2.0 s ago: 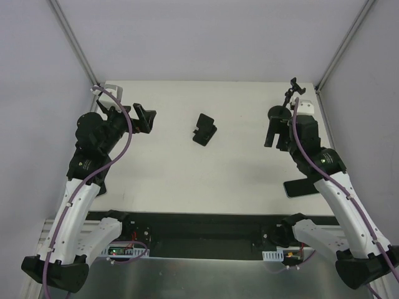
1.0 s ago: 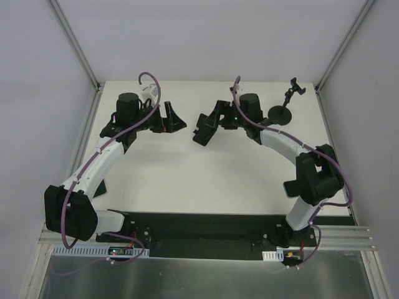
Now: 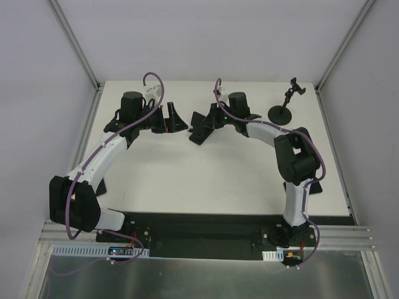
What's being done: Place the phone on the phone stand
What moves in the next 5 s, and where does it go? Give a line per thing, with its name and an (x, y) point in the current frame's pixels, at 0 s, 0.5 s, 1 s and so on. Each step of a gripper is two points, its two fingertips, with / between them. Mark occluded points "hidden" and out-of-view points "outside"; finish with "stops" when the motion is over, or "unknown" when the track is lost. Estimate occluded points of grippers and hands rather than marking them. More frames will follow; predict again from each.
black folding phone stand: (200, 128) (185, 139) (185, 140) (185, 140) (183, 138) (171, 121) (152, 117) (150, 115) stops
robot's left gripper: (173, 126)/(188, 126) (170, 128)/(188, 129) (172, 132)/(192, 135) (174, 129)/(193, 134) (175, 131)/(189, 133) (163, 116)/(177, 115) (145, 115)/(156, 107) (143, 117)/(149, 106) (130, 121)/(146, 109) (98, 170)/(115, 153) (84, 180)/(97, 161)
robot's right gripper: (202, 124)/(202, 124) (185, 135)/(191, 130) (215, 127)/(226, 125) (222, 121)/(234, 120) (224, 118)/(235, 118) (226, 117)/(238, 117) (228, 115)/(241, 116) (229, 114)/(241, 116) (228, 114)/(240, 116) (227, 114)/(237, 115) (232, 112)/(240, 112)

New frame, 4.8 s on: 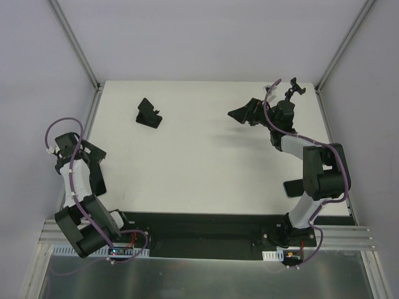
black smartphone: (95, 181) (95, 181) (102, 179) (107, 179) (107, 181) (107, 181) (107, 181) (107, 181) (113, 174) (125, 162) (128, 158)
robot's left gripper: (88, 177)/(102, 158) (83, 179)/(98, 163) (93, 170)/(108, 155) (112, 167)/(128, 154) (96, 195)/(106, 175) (108, 191)/(116, 171) (121, 180)/(131, 161) (87, 194)/(98, 174) (95, 188)/(103, 168) (122, 174)/(131, 156) (98, 156)/(113, 141)
robot's right gripper: (229, 113)/(238, 113) (233, 111)/(241, 111) (236, 107)/(242, 106) (236, 108)/(242, 107) (236, 108)/(242, 107) (236, 108)/(242, 108) (237, 108)/(243, 107) stops

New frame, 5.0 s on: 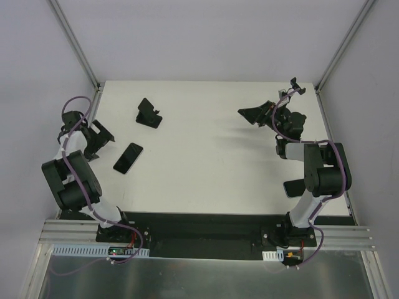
black smartphone: (128, 158) (129, 159) (151, 165) (155, 167) (155, 167) (155, 167) (155, 159) (155, 146) (140, 112) (141, 97) (144, 97)
robot's left gripper: (99, 155)/(114, 141) (120, 156)/(135, 145) (146, 164)/(162, 154) (150, 158)/(171, 159) (149, 155)/(168, 161) (150, 158)/(167, 165) (152, 159)/(164, 162) (145, 141)/(159, 139) (132, 122)/(142, 114) (133, 102)/(143, 94) (136, 99)/(145, 91)

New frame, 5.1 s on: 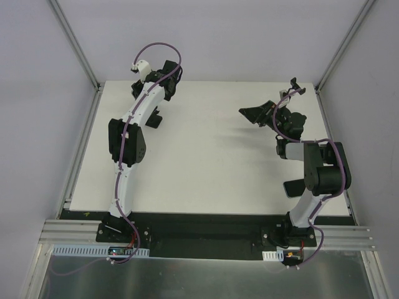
black round-base clamp phone stand: (284, 105) (284, 105) (284, 105) (284, 105) (284, 105) (284, 105) (284, 105) (284, 105) (284, 105) (281, 104) (247, 123)
robot's left gripper: (136, 99)/(145, 91) (137, 104)/(146, 96) (137, 104)/(146, 96) (137, 104)/(146, 96) (137, 112)/(150, 100) (130, 122)/(150, 109) (148, 133)/(170, 131) (153, 133)/(174, 134) (155, 133)/(176, 135) (157, 134)/(177, 135) (150, 129)/(169, 129)
robot's right gripper: (240, 109)/(246, 110) (240, 109)/(246, 110) (240, 109)/(245, 111) (240, 109)/(245, 111) (240, 109)/(245, 111) (239, 112)/(252, 114) (277, 114)/(293, 125) (293, 87)/(304, 100) (292, 82)/(301, 94) (283, 81)/(288, 86) (227, 112)/(231, 111)

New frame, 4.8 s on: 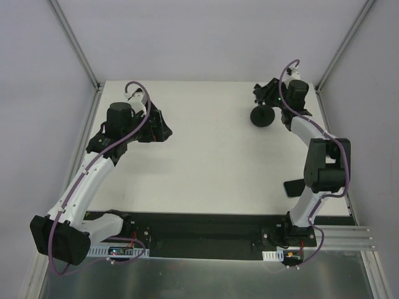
black round-base clamp phone stand: (262, 107) (217, 154) (202, 168) (202, 168) (202, 168) (203, 165) (203, 162) (204, 161) (204, 161) (207, 162) (207, 169)
robot's left gripper: (151, 131)/(171, 131) (165, 132)/(179, 131) (173, 137)/(183, 135) (183, 146)/(193, 144) (199, 156)/(205, 156) (193, 158)/(198, 156) (204, 156)/(209, 150) (175, 163)/(188, 154) (157, 155)/(177, 154) (162, 126)/(184, 130) (175, 136)/(191, 144)
robot's right gripper: (255, 91)/(260, 93) (204, 154)/(204, 151) (200, 160)/(201, 156) (211, 166)/(222, 157) (221, 180)/(232, 170) (219, 176)/(232, 170) (215, 168)/(230, 165) (203, 168)/(220, 162) (195, 155)/(204, 152) (201, 156)/(204, 154) (211, 160)/(212, 157)

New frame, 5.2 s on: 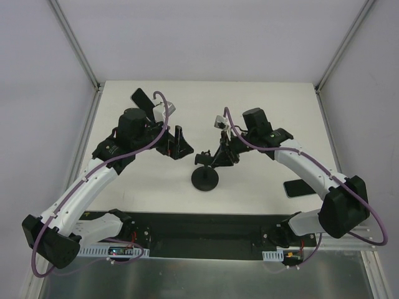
black smartphone: (302, 187) (302, 187) (302, 187) (302, 187) (302, 187) (301, 185) (292, 178) (289, 176) (275, 156) (250, 109) (228, 115)
robot's left gripper: (178, 140)/(193, 149) (179, 139)/(193, 149) (178, 139)/(193, 150) (178, 140)/(193, 150) (179, 140)/(193, 150) (179, 140)/(193, 150) (178, 139)/(193, 149) (178, 139)/(193, 149) (178, 140)/(193, 149) (172, 136)/(189, 143) (177, 121)/(196, 123)
robot's right gripper: (212, 164)/(212, 161) (215, 164)/(225, 149) (274, 146)/(294, 157) (302, 174)/(313, 193) (299, 179)/(307, 197) (293, 177)/(301, 193) (283, 172)/(292, 185) (281, 172)/(291, 184) (269, 153)/(281, 159) (243, 108)/(257, 109) (220, 121)/(233, 117)

